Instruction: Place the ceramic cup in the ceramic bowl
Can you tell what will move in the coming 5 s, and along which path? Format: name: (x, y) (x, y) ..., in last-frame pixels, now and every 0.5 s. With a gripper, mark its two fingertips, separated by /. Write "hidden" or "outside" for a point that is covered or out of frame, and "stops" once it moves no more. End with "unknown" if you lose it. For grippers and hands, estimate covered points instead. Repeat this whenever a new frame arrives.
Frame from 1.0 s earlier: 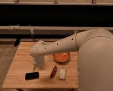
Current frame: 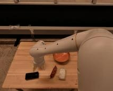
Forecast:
white cup: (38, 60) (38, 60) (38, 60) (38, 60) (38, 60) (38, 60) (38, 60) (38, 60) (39, 60) (39, 60) (44, 56)
robot's right gripper: (33, 71)/(45, 69) (33, 71)/(45, 69) (33, 71)/(45, 69) (33, 71)/(45, 69) (35, 67)/(46, 65) (39, 60)/(49, 59) (39, 59)/(49, 58) (38, 60)/(48, 58) (40, 60)/(45, 59) (43, 59)/(44, 59) (48, 56)/(49, 56)

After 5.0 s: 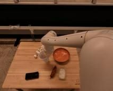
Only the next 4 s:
white cup: (44, 56) (49, 54) (54, 52) (59, 51) (59, 53) (60, 54) stops
robot's right gripper: (48, 56)/(49, 56) (53, 54)/(53, 54) (58, 52)/(59, 52) (61, 51)/(64, 52) (58, 52)/(68, 55) (57, 54)/(68, 57) (57, 55)/(68, 57) (57, 53)/(68, 55) (56, 52)/(68, 53)

